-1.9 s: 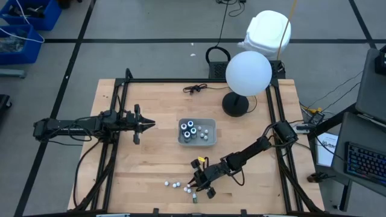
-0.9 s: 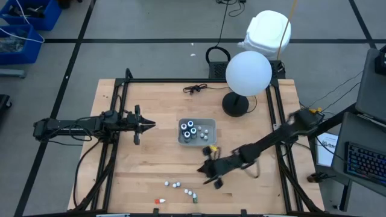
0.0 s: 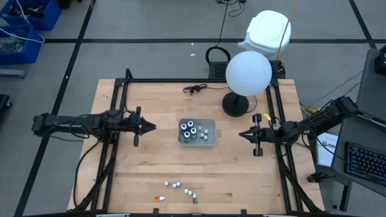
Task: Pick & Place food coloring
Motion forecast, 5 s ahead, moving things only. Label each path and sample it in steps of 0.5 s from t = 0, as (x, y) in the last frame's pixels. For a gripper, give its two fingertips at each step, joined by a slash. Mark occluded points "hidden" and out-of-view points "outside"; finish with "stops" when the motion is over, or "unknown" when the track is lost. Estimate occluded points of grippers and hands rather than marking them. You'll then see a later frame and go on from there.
robot's left gripper: (157, 126)/(157, 128) (164, 139)/(164, 141) (169, 179)/(168, 183) (167, 178)/(166, 189) (167, 181)/(166, 190) (166, 181)/(165, 189) (167, 179)/(167, 187) (168, 178)/(167, 186) (168, 181)/(168, 183) (170, 175)/(170, 178) (190, 147)/(189, 150)

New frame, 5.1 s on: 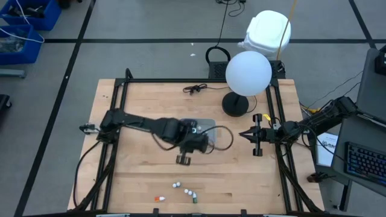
robot's left gripper: (193, 142)/(193, 145) (209, 124)/(209, 127) (211, 127)/(210, 129) (213, 126)/(212, 128) (213, 126)/(212, 128) (211, 126)/(211, 128) (211, 124)/(211, 127) (211, 126)/(211, 129) (213, 124)/(212, 129) (182, 116)/(181, 124) (159, 132)/(159, 134)

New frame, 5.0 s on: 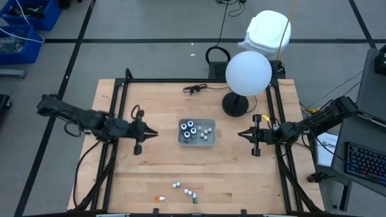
robot's left gripper: (159, 132)/(159, 134) (146, 128)/(146, 128) (147, 129)/(147, 129) (151, 130)/(151, 130) (151, 127)/(151, 128) stops
robot's right gripper: (238, 134)/(238, 134) (238, 134)/(238, 134) (238, 134)/(238, 134) (238, 129)/(238, 129) (237, 130)/(237, 130) (227, 133)/(227, 133) (201, 170)/(201, 170) (186, 195)/(186, 195) (187, 194)/(187, 194) (189, 196)/(191, 188) (188, 196)/(190, 186)

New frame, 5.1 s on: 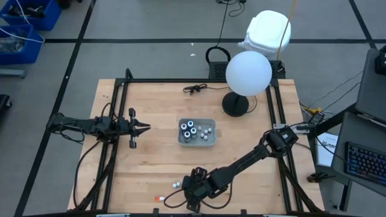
robot's left gripper: (151, 126)/(151, 128) (151, 126)/(151, 128) (151, 126)/(151, 128) (151, 126)/(151, 128) (151, 126)/(151, 128) (151, 126)/(151, 128) (151, 126)/(151, 128) (151, 126)/(151, 128) (151, 124)/(151, 126) (149, 118)/(150, 120) (150, 119)/(150, 121)
robot's right gripper: (188, 196)/(190, 186) (188, 196)/(191, 186) (189, 196)/(192, 186) (189, 195)/(191, 187) (189, 193)/(190, 189) (192, 187)/(193, 185) (203, 162)/(204, 160) (220, 138)/(221, 137) (216, 123)/(216, 121) (205, 127)/(205, 125) (206, 128)/(207, 127)

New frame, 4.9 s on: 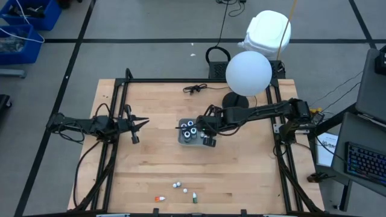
robot's right gripper: (206, 128)/(206, 126) (208, 134)/(209, 132) (208, 135)/(209, 134) (208, 137)/(209, 135) (209, 137)/(210, 135) (209, 138)/(210, 134) (212, 132)/(213, 128) (223, 125)/(223, 125) (229, 125)/(229, 125) stops

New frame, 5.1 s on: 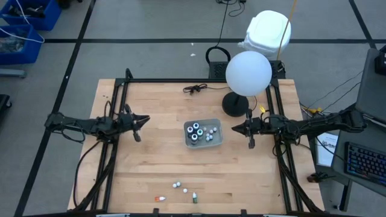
robot's left gripper: (150, 116)/(151, 118) (153, 121)/(154, 122) (155, 126)/(155, 127) (162, 138)/(162, 138) (178, 163)/(178, 164) (189, 185)/(187, 189) (191, 189)/(186, 197) stops

